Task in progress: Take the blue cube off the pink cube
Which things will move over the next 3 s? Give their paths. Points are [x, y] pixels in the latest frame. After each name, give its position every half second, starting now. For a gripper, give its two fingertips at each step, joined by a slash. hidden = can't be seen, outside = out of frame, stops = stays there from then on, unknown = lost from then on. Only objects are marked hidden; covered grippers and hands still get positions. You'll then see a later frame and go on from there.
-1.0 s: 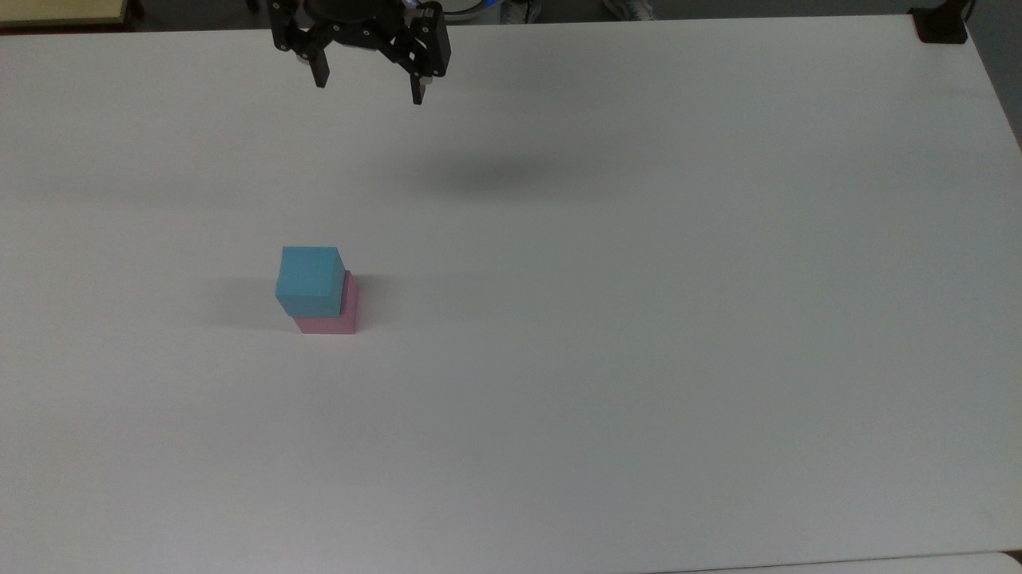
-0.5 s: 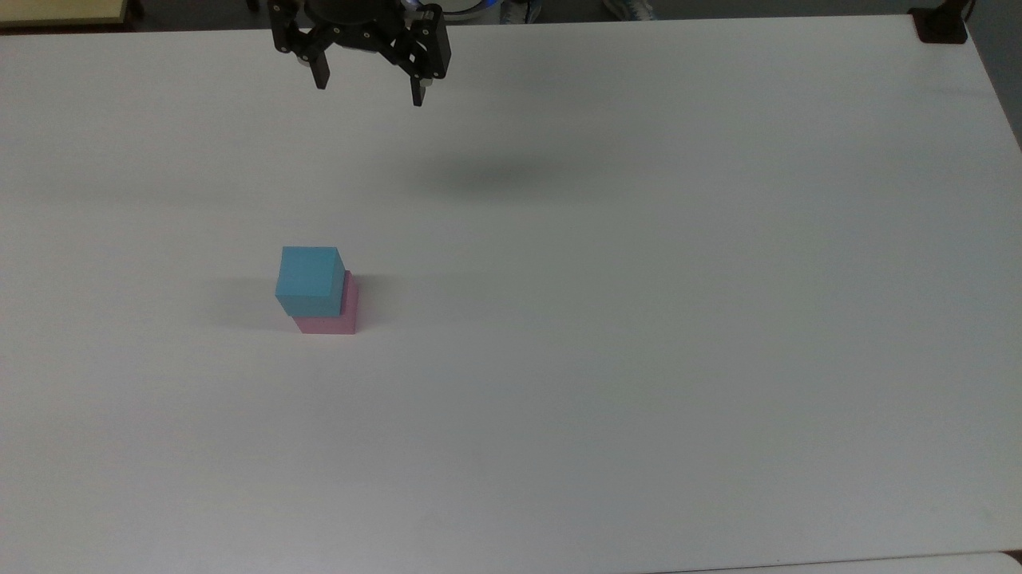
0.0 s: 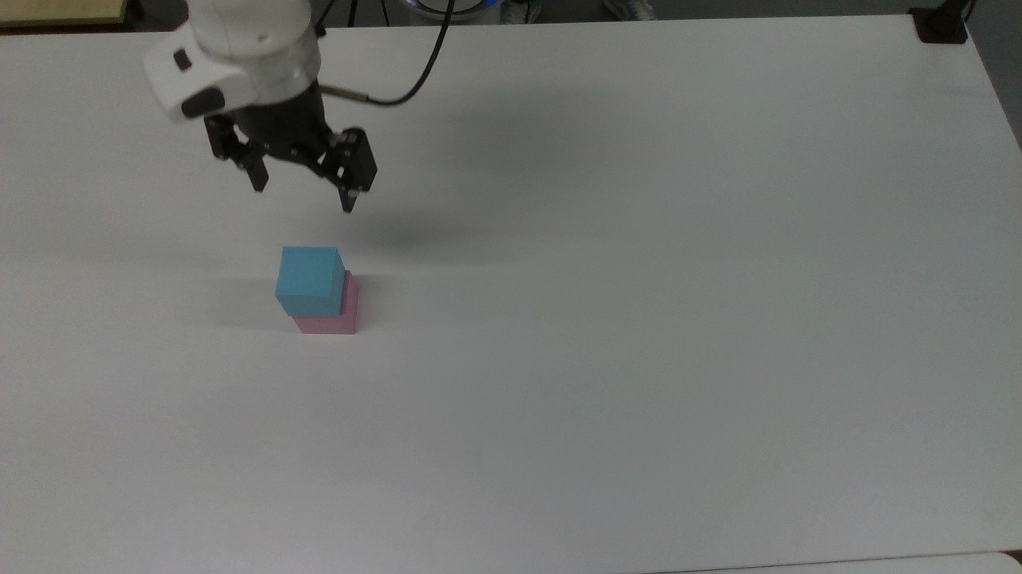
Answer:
blue cube: [311, 282] [311, 282] [304, 280] [309, 265] [348, 222] [359, 215] [361, 215]
gripper: [267, 184]/[345, 202] [260, 241]/[334, 259] [273, 269]/[329, 281] [278, 249]/[323, 257] [329, 208]/[372, 212] [318, 199]/[389, 205] [373, 135]/[455, 151]

